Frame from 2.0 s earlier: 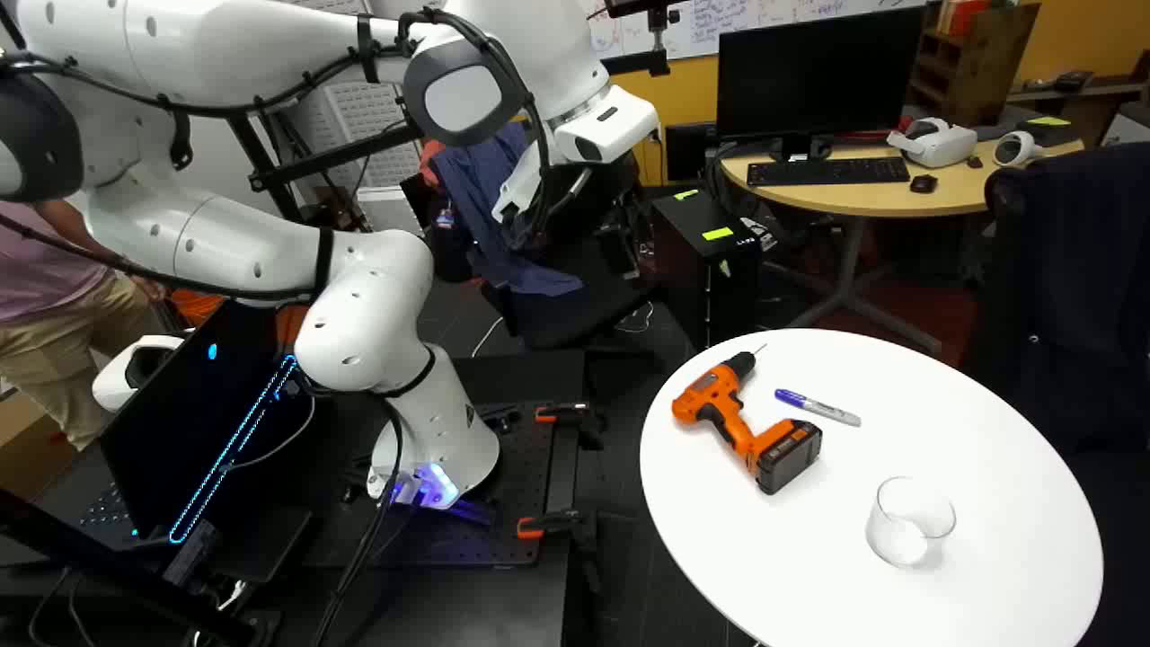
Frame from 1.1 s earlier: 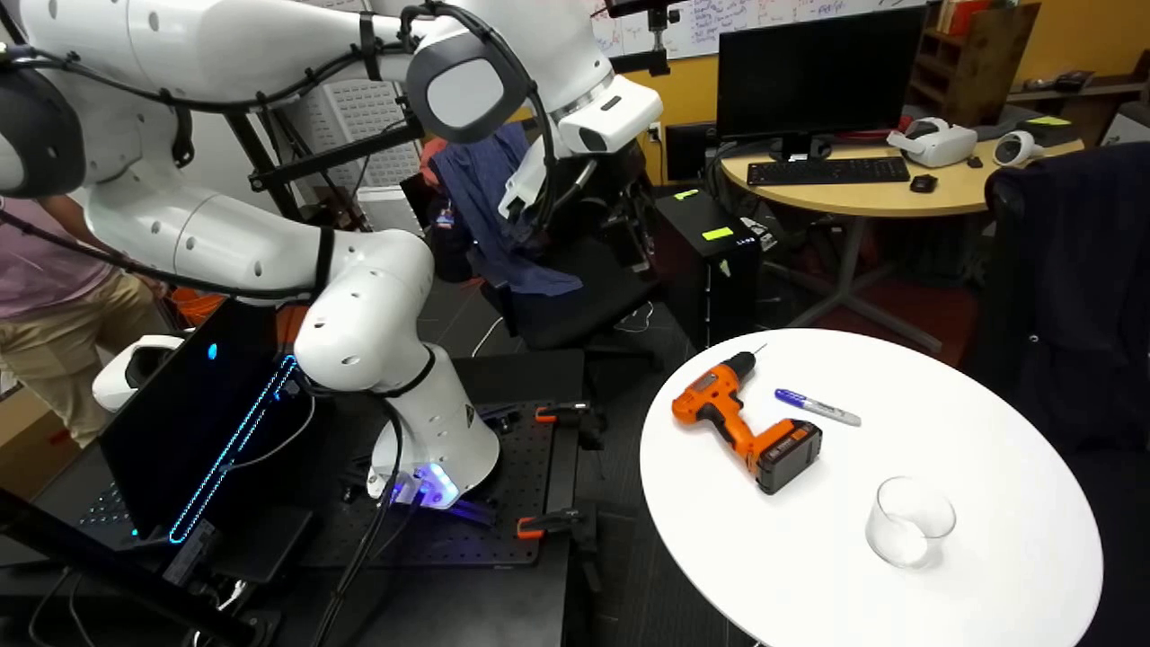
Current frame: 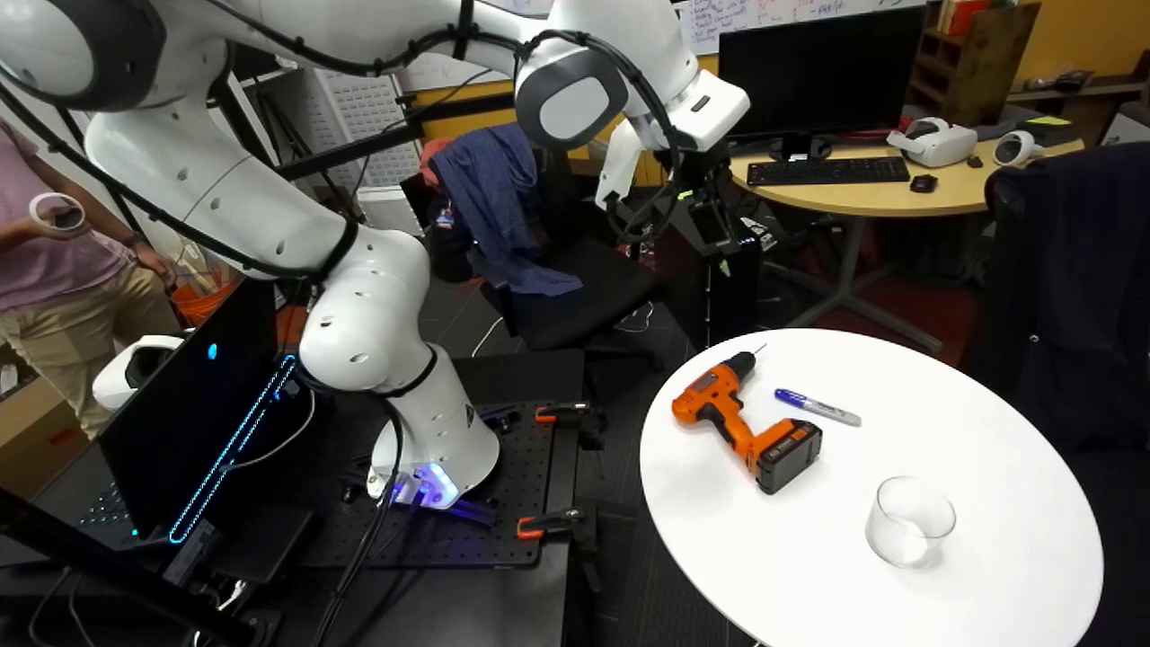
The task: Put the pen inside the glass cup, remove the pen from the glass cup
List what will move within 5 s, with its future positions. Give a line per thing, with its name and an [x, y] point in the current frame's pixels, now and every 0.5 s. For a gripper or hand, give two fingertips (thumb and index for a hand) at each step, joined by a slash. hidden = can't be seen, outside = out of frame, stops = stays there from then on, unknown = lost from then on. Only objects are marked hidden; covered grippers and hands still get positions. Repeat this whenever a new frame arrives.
human hand on the left: [59, 219]/[75, 234] [86, 239]/[102, 252] [94, 244]/[109, 257] [83, 238]/[97, 252] [40, 233]/[55, 249] [28, 239]/[43, 255] [44, 250]/[58, 266] [55, 260]/[69, 275] [67, 270]/[80, 285] [69, 276]/[81, 290] [67, 280]/[79, 294]
gripper: [735, 248]/[735, 203] [770, 248]/[775, 201] [799, 293]/[817, 251] [781, 305]/[802, 270] [777, 303]/[796, 268] [782, 320]/[803, 285] [783, 341]/[799, 305] [799, 363]/[814, 328] [813, 371]/[828, 337] [806, 386]/[823, 354] [803, 395]/[820, 362]

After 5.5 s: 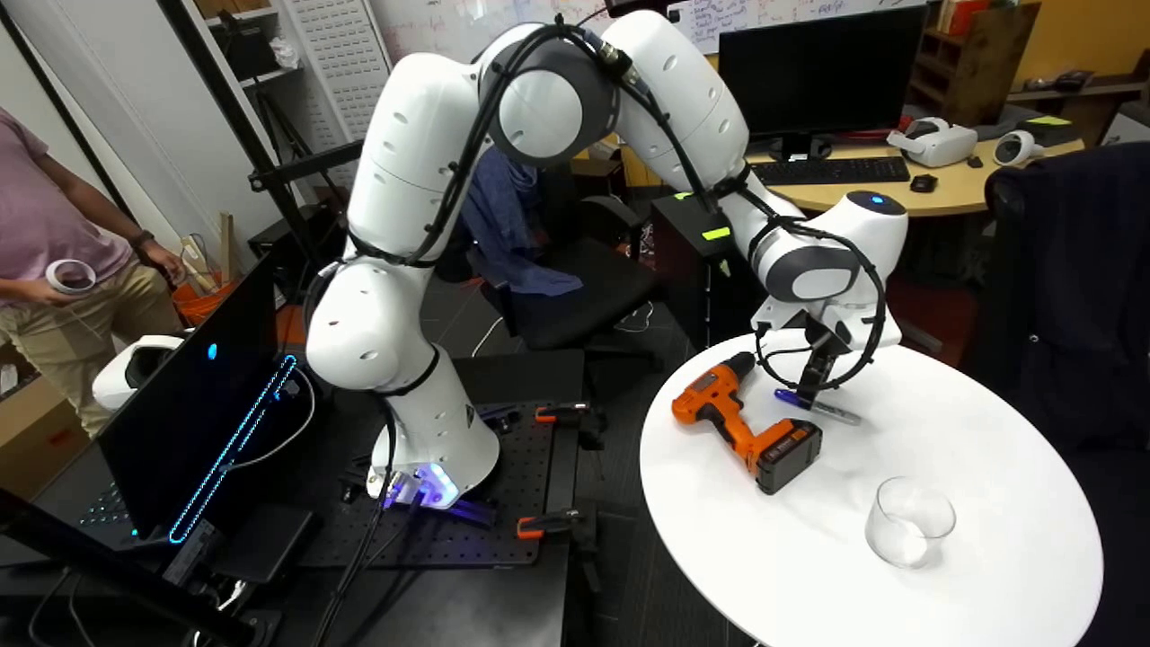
gray marker pen with blue cap: [818, 408] [818, 408] [818, 408] [818, 408] [820, 402] [826, 398] [849, 386] [869, 390] [889, 396] [905, 414] [898, 437]
human hand on the left: [65, 284]/[77, 298] [66, 285]/[79, 299] [68, 286]/[81, 300] [68, 286]/[81, 300] [67, 284]/[80, 298] [54, 271]/[69, 285] [32, 263]/[46, 276] [23, 262]/[37, 275] [17, 261]/[30, 275] [13, 267]/[24, 282] [19, 279]/[26, 295]
gripper: [806, 406]/[822, 374] [808, 410]/[824, 379] [808, 414]/[822, 386] [812, 412]/[821, 394] [816, 409]/[820, 401] [822, 405]/[826, 397] [845, 392]/[849, 384] [858, 391]/[864, 383] [879, 401]/[887, 393] [894, 419]/[906, 413] [885, 441]/[900, 438]

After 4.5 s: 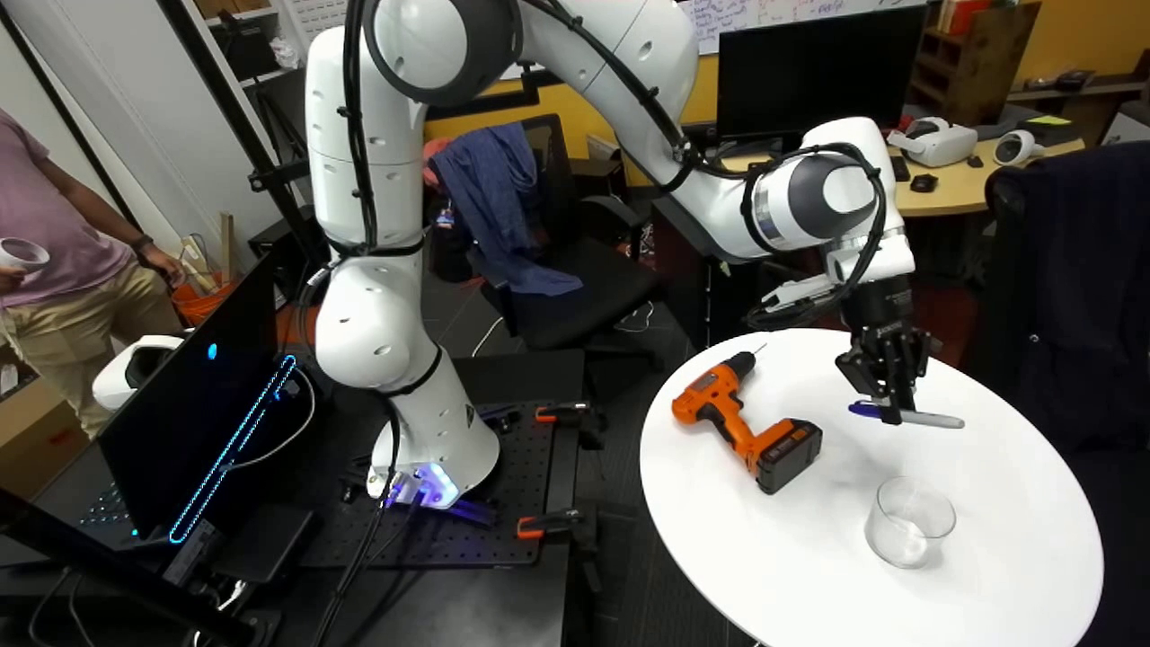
gray marker pen with blue cap: [906, 415] [897, 439] [901, 456] [932, 466] [952, 476] [958, 490] [965, 494] [960, 501] [924, 525] stops
human hand on the left: [13, 268]/[23, 282] [19, 280]/[27, 296] [37, 291]/[43, 308] [58, 302]/[62, 317] [72, 310]/[75, 325] [80, 313]/[81, 329] [84, 315]/[84, 331] [83, 316]/[83, 332] [81, 316]/[81, 332] [65, 308]/[65, 324] [41, 295]/[45, 311]
gripper: [894, 421]/[906, 415] [884, 443]/[899, 439] [883, 460]/[901, 458] [915, 473]/[935, 473] [935, 480]/[956, 481] [940, 495]/[959, 497] [952, 498]/[972, 499] [945, 505]/[964, 507] [927, 505]/[962, 509] [909, 489]/[981, 498] [923, 471]/[1001, 479]

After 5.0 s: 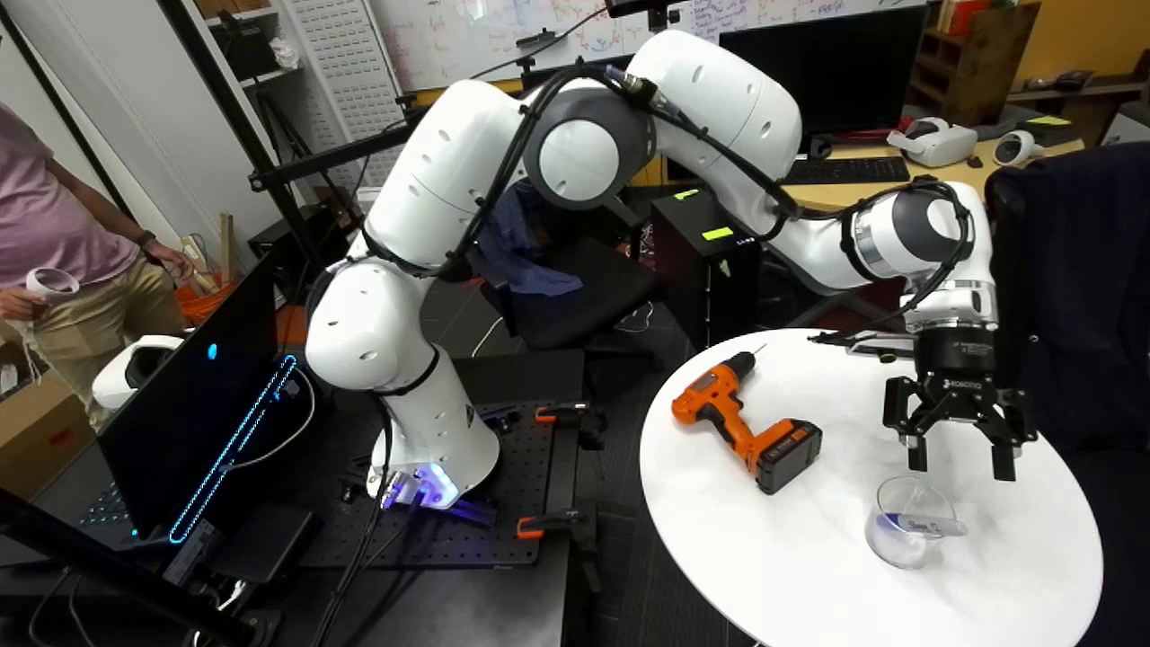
human hand on the left: [41, 295]/[45, 311] [41, 288]/[47, 304] [49, 294]/[53, 310] [53, 303]/[56, 319] [54, 311]/[56, 327] [56, 319]/[56, 335] [58, 324]/[58, 340] stops
gripper: [923, 471]/[1001, 479] [931, 447]/[1012, 449] [917, 441]/[997, 443] [905, 449]/[982, 452] [888, 468]/[963, 475] [876, 487]/[949, 497] [879, 497]/[954, 510] [886, 501]/[962, 514] [894, 507]/[965, 519] [907, 517]/[960, 526] [930, 523]/[945, 526]

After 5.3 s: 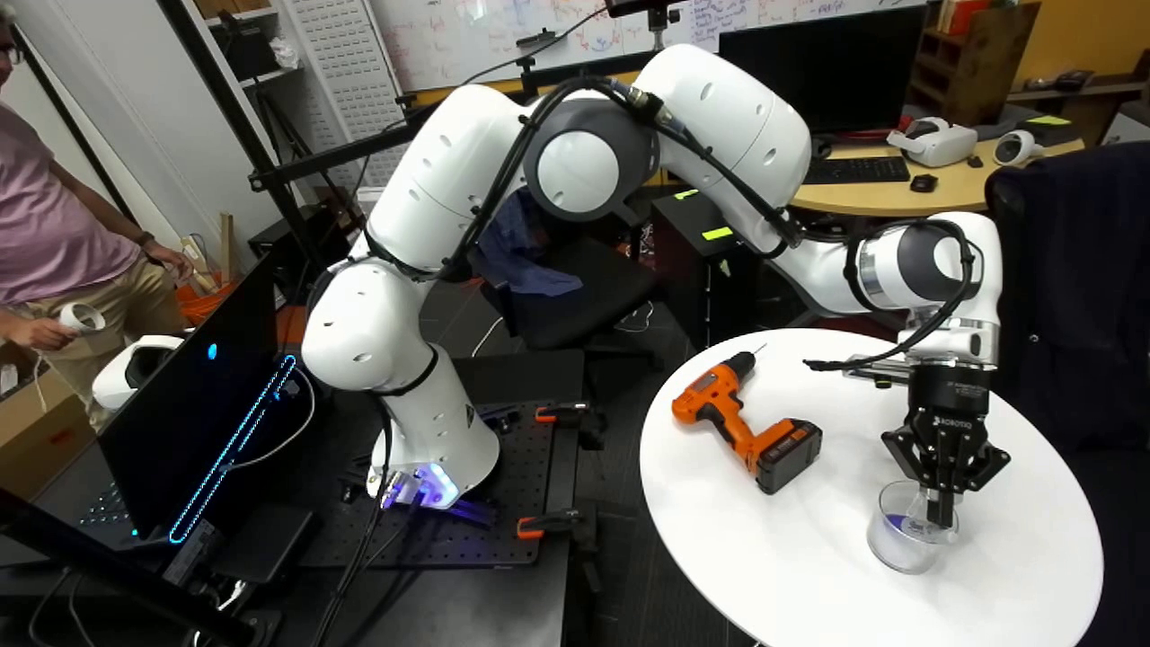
gray marker pen with blue cap: [920, 528] [922, 530] [922, 530] [922, 530] [922, 530] [921, 529] [920, 529] [920, 519] [919, 505] [916, 486] [915, 458]
human hand on the left: [66, 325]/[66, 341] [66, 326]/[66, 342] [63, 332]/[63, 348] [61, 334]/[61, 350] [61, 334]/[61, 350] [60, 327]/[61, 343] [59, 319]/[61, 335] [50, 309]/[52, 326] [38, 298]/[42, 314] [25, 282]/[29, 299] [29, 272]/[33, 288]
gripper: [939, 523]/[940, 524] [931, 522]/[950, 525] [910, 513]/[973, 524] [908, 518]/[985, 533] [922, 535]/[968, 544] [936, 542]/[954, 545] [938, 538]/[957, 541] [943, 522]/[961, 525] [941, 507]/[960, 511] [932, 485]/[952, 488] [923, 451]/[944, 453]

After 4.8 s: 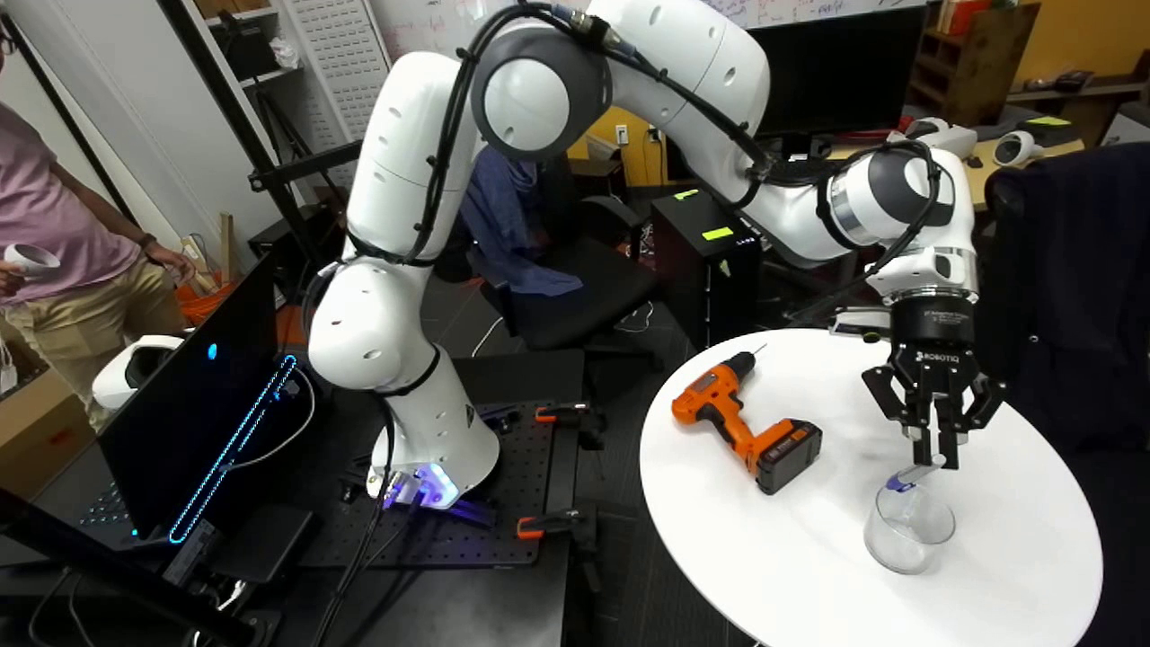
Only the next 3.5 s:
gray marker pen with blue cap: [915, 474] [916, 434] [920, 397] [908, 371] [870, 365] [843, 370] [840, 385] [836, 400]
human hand on the left: [18, 273]/[22, 289] [46, 270]/[51, 285] [74, 268]/[83, 282] [84, 279]/[93, 294] [94, 283]/[102, 297] stops
gripper: [926, 465]/[947, 468] [923, 425]/[944, 426] [934, 392]/[952, 390] [936, 371]/[948, 366] [898, 376]/[906, 369] [868, 376]/[873, 369] [863, 383]/[871, 367] [863, 383]/[878, 354]

